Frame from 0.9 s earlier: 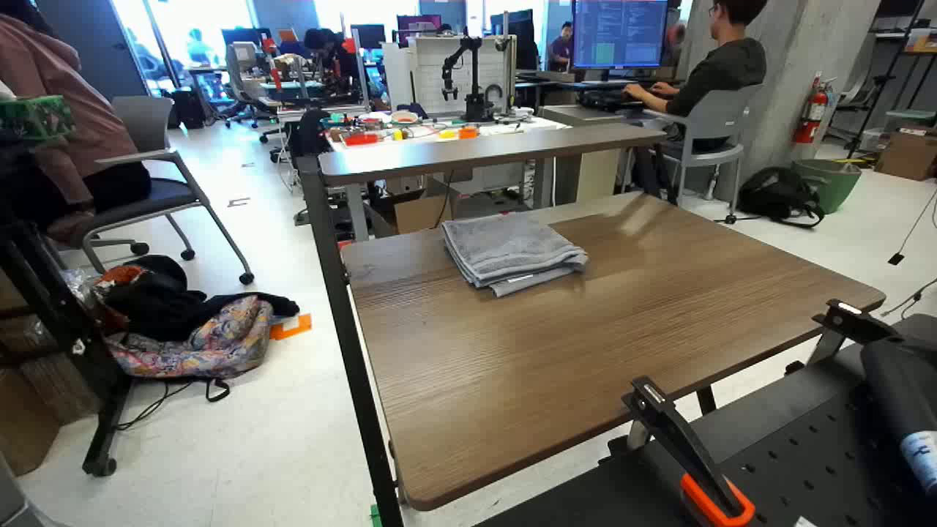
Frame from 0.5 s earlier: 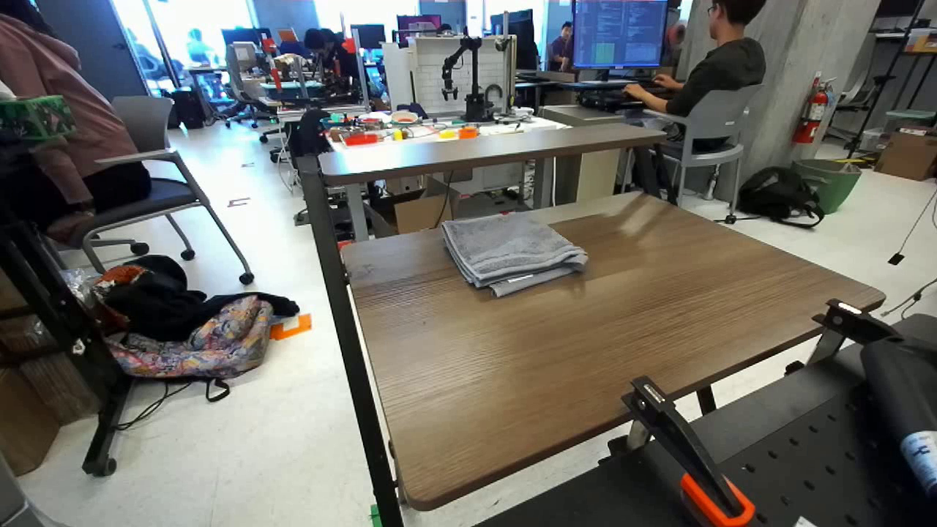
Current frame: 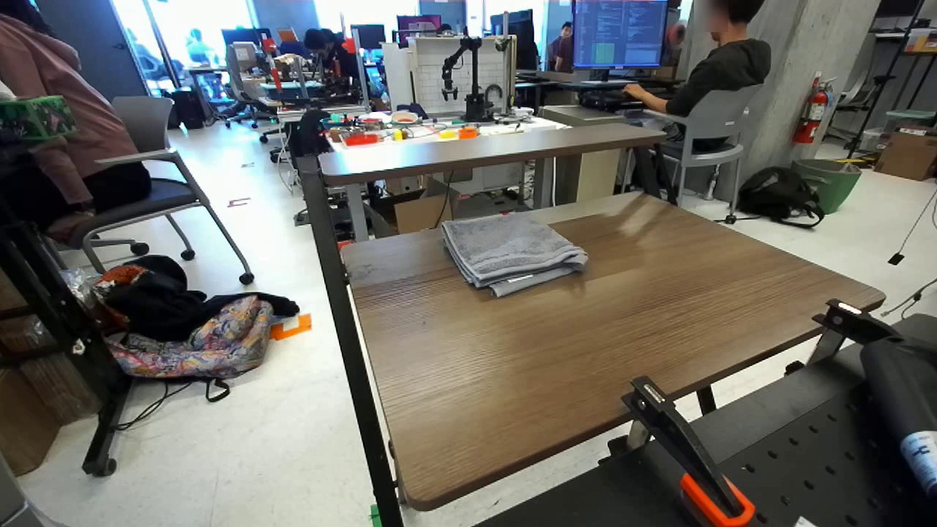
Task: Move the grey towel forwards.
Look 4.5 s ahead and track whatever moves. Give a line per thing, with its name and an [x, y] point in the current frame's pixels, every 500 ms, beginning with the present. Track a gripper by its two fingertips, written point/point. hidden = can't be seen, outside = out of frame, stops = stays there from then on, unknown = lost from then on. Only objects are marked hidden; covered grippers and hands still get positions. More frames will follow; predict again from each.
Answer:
folded grey towel: [514, 252] [514, 252] [514, 252] [514, 252] [514, 252] [514, 252] [515, 253] [540, 265] [610, 288] [666, 306]
gripper: outside outside [734, 155]/[638, 162] [616, 194]/[542, 197] [555, 217]/[493, 219] [538, 227]/[482, 228] [540, 243]/[485, 245] [555, 249]/[498, 253] [626, 271]/[563, 278] [727, 291]/[654, 301]

